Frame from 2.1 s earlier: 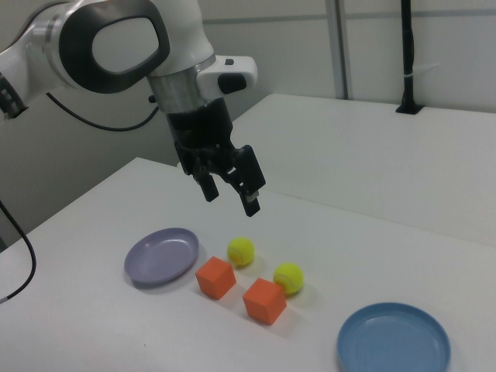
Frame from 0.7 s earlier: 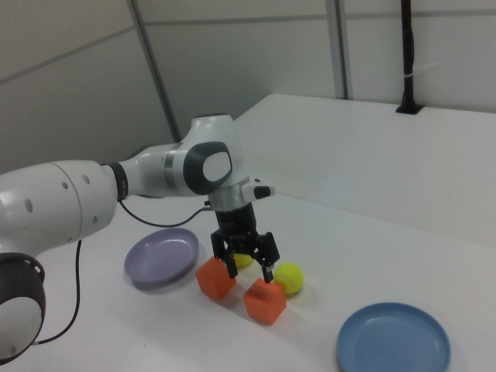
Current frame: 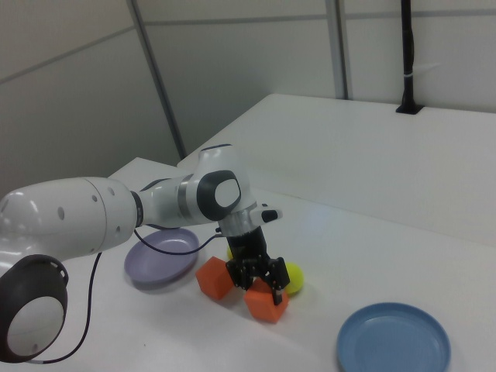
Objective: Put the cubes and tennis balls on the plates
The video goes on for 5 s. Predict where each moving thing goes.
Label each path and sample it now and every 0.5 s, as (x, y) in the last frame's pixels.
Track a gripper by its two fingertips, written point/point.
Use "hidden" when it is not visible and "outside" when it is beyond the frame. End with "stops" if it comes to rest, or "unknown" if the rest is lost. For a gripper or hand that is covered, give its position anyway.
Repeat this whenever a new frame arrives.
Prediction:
orange cube: (267, 300) (309, 310) (351, 320) (384, 328) stops
orange cube: (215, 277) (215, 277) (215, 277) (215, 277) (215, 277) (215, 277) (215, 277) (215, 277) (240, 273) (265, 269) (289, 265)
yellow tennis ball: (288, 278) (296, 270) (304, 262) (310, 255) stops
black two-finger gripper: (249, 291)/(278, 302) (290, 299)/(323, 310) (331, 306)/(367, 318) (353, 302)/(391, 313) (306, 252)/(341, 259) (262, 230)/(295, 235) (224, 246)/(256, 249) (185, 263)/(216, 263) (214, 264)/(242, 266) (242, 264)/(267, 269) (270, 265)/(292, 272)

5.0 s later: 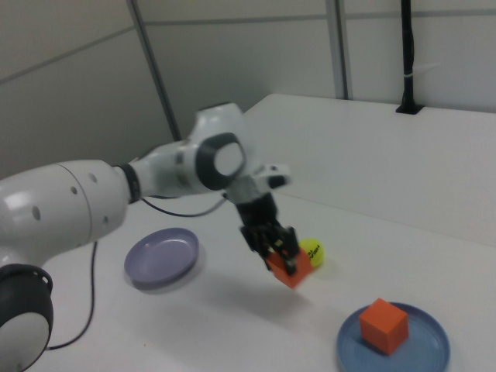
orange cube: (289, 265) (319, 297) (349, 328) (362, 342) stops
yellow tennis ball: (309, 253) (309, 253) (309, 253) (308, 253) (307, 253) (305, 253) (276, 242) (227, 224) (189, 232) (160, 259) (158, 262)
black two-finger gripper: (270, 265)/(292, 272) (292, 279)/(320, 290) (314, 294)/(348, 308) (318, 289)/(351, 303) (308, 271)/(337, 280) (298, 252)/(323, 258) (266, 234)/(288, 239) (217, 216)/(238, 221) (178, 218)/(201, 222) (147, 236)/(174, 236) (192, 228)/(217, 230)

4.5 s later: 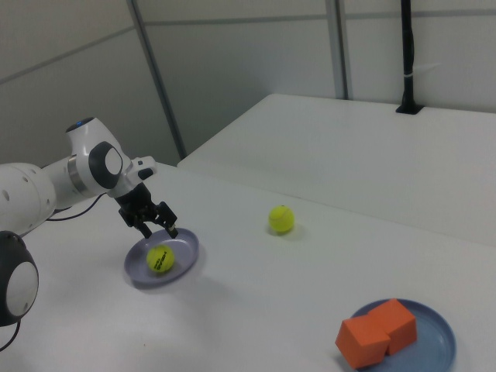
yellow tennis ball: (160, 259) (158, 262) (156, 265) stops
yellow tennis ball: (281, 219) (281, 219) (281, 220) (277, 219) (262, 211) (247, 203) (215, 223) (182, 252) stops
black two-finger gripper: (147, 236)/(174, 236) (192, 228)/(217, 230) (237, 221)/(259, 225) (269, 214)/(288, 219) (253, 208)/(271, 213) (237, 203)/(253, 206) (202, 222)/(220, 224) (164, 238)/(187, 239) (154, 199)/(179, 201) (150, 196)/(177, 202) (145, 193)/(175, 204)

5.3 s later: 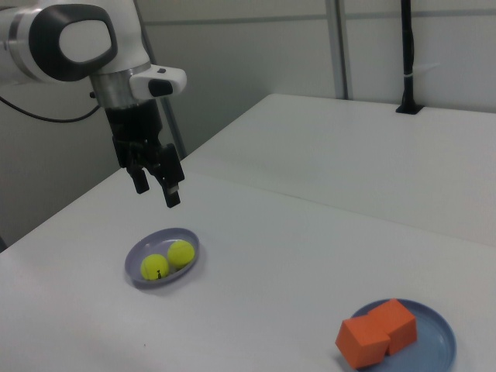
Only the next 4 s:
black two-finger gripper: (143, 191)/(174, 205) (152, 190)/(183, 205) (161, 189)/(192, 205) (166, 189)/(198, 206) (167, 191)/(199, 207) stops

